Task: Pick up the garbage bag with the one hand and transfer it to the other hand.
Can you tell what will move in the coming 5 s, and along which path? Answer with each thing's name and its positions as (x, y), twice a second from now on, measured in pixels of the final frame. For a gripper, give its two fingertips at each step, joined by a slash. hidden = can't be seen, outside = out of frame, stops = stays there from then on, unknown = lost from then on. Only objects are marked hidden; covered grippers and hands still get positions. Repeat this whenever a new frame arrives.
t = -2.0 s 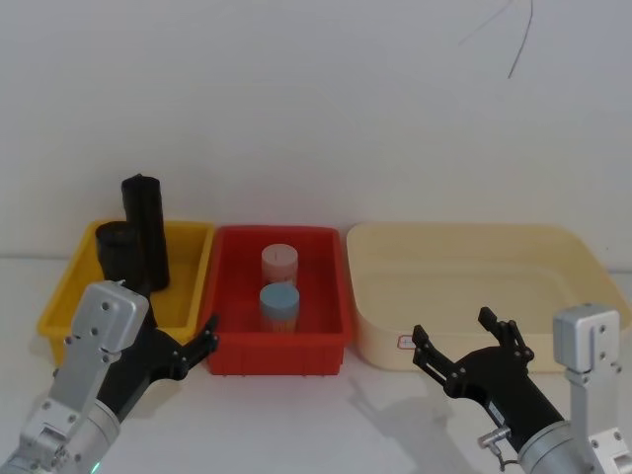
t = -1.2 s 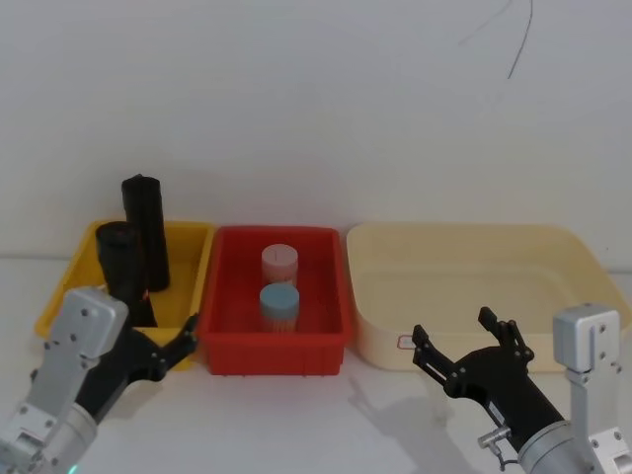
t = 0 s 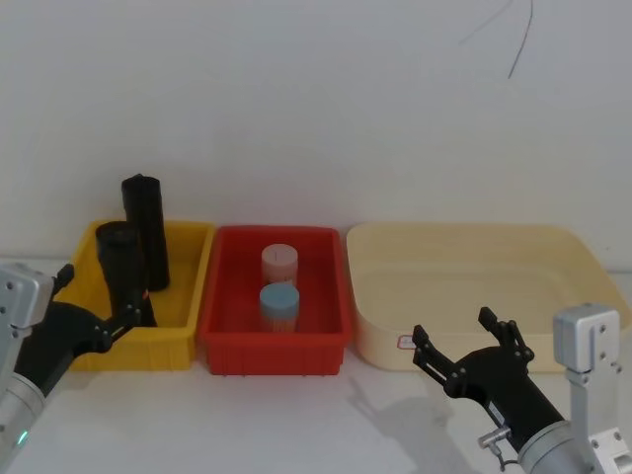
black garbage bag roll: (126, 282) (126, 282) (126, 282) (126, 282) (126, 282) (126, 282) (124, 279) (115, 260) (121, 220) (156, 193) (219, 200)
robot's left gripper: (72, 267)/(136, 292) (69, 266)/(132, 288) (71, 257)/(133, 278) (73, 252)/(134, 272) (81, 251)/(140, 271) (91, 251)/(148, 271) (105, 248)/(145, 262) (100, 230)/(131, 240) (99, 179)/(134, 193) (144, 155)/(178, 173) (207, 162)/(239, 183)

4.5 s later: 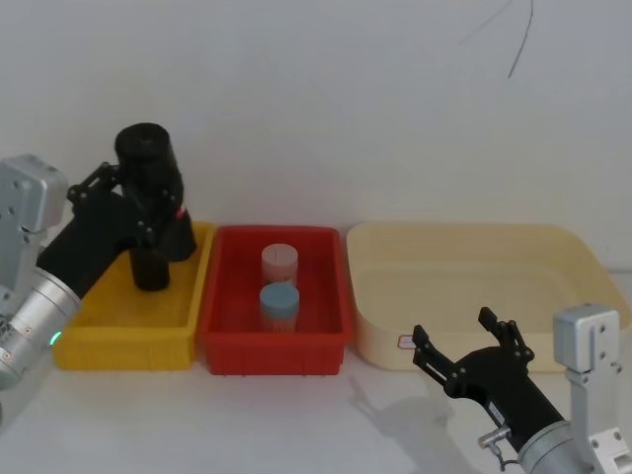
black garbage bag roll: (156, 193) (219, 200) (286, 228) (339, 270) (361, 293) (353, 292) (347, 291) stops
robot's left gripper: (144, 155)/(178, 173) (207, 162)/(239, 183) (277, 186)/(304, 210) (337, 227)/(359, 248) (353, 248)/(373, 267) (345, 248)/(364, 265) (339, 246)/(358, 263) stops
robot's right gripper: (415, 333)/(479, 314) (415, 333)/(479, 314) (415, 333)/(479, 314) (415, 333)/(479, 314) (415, 333)/(479, 314) (415, 333)/(479, 314) (413, 334)/(476, 313) (392, 352)/(451, 317) (358, 360)/(413, 314) (335, 358)/(388, 308) (338, 356)/(390, 306)

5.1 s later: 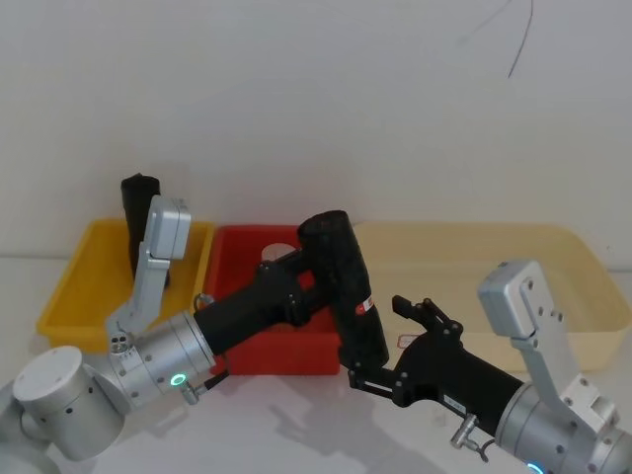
black garbage bag roll: (344, 290) (344, 290) (344, 290) (344, 290) (344, 290) (344, 290) (346, 286) (369, 269) (415, 243) (490, 229) (541, 258)
robot's right gripper: (339, 355)/(391, 306) (329, 358)/(379, 307) (326, 355)/(375, 305) (327, 347)/(377, 299) (323, 346)/(374, 300) (329, 337)/(362, 308) (335, 330)/(360, 309) (352, 316)/(377, 296) (406, 279)/(430, 260) (489, 258)/(514, 241) (536, 264)/(572, 244)

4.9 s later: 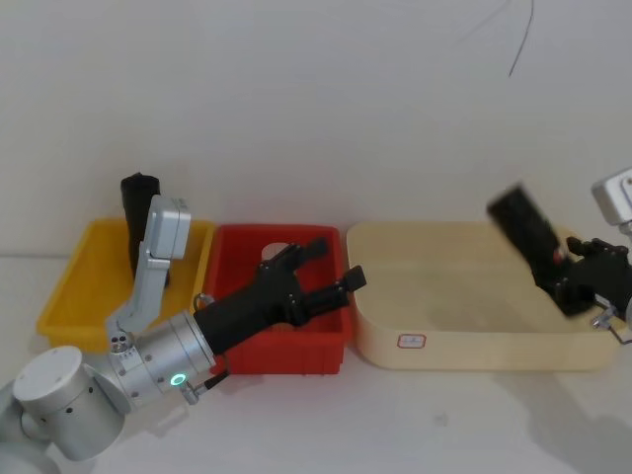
black garbage bag roll: (540, 251) (542, 289) (543, 304) stops
robot's left gripper: (327, 240)/(363, 272) (327, 240)/(363, 272) (319, 236)/(356, 269) (275, 226)/(318, 257) (205, 222)/(255, 248) (123, 226)/(181, 244) (59, 232)/(123, 245) (39, 235)/(105, 246) (33, 235)/(99, 246) stops
robot's right gripper: (534, 263)/(565, 246) (524, 263)/(578, 236) (493, 257)/(548, 229) (437, 264)/(488, 232) (373, 269)/(418, 231) (325, 278)/(367, 237) (283, 293)/(322, 250) (268, 299)/(305, 256) (265, 304)/(302, 264) (266, 307)/(302, 269) (264, 305)/(300, 270)

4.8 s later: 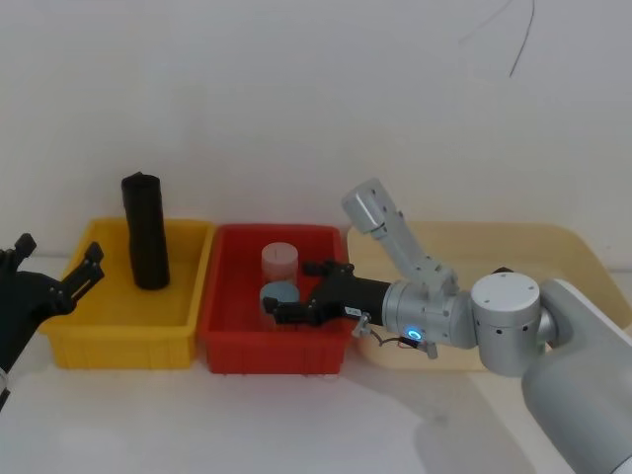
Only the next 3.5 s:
blue-lidded toothpick jar: (279, 312) (279, 312) (281, 311) (282, 309) (288, 295) (300, 269) (367, 226) (415, 257)
robot's right gripper: (265, 306)/(301, 269) (262, 306)/(298, 271) (263, 305)/(299, 272) (263, 306)/(297, 275) (268, 299)/(292, 275) (284, 257)/(310, 233) (351, 214)/(381, 193) (400, 245)/(431, 226)

